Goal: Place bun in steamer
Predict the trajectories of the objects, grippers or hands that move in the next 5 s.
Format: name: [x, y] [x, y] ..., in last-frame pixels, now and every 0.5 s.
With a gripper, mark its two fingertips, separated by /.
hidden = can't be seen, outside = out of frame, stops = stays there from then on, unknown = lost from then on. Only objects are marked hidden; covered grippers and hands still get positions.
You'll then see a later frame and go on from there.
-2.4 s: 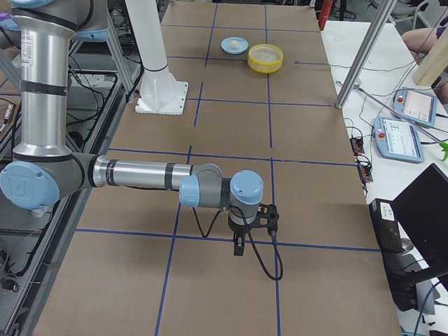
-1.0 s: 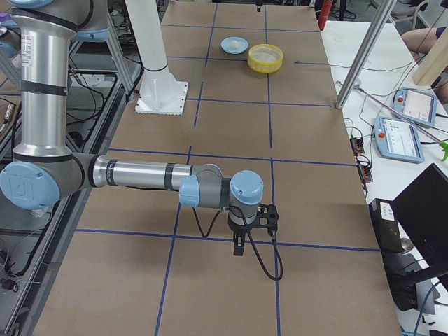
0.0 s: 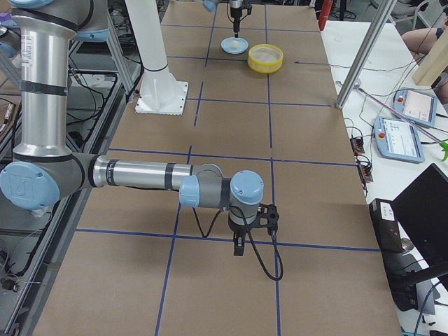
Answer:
white bun: [234, 44] [234, 44] [234, 44] [234, 44] [236, 43] [246, 38] [259, 41] [267, 48] [265, 54] [263, 56] [262, 57]
right gripper: [236, 37]/[237, 33] [234, 42]/[235, 38] [232, 47]/[232, 43] [233, 47]/[233, 44] [236, 46]/[236, 43] [246, 41]/[246, 37] [259, 44]/[259, 40] [267, 51]/[267, 48] [265, 56]/[265, 53] [263, 59]/[263, 55] [262, 60]/[262, 56]

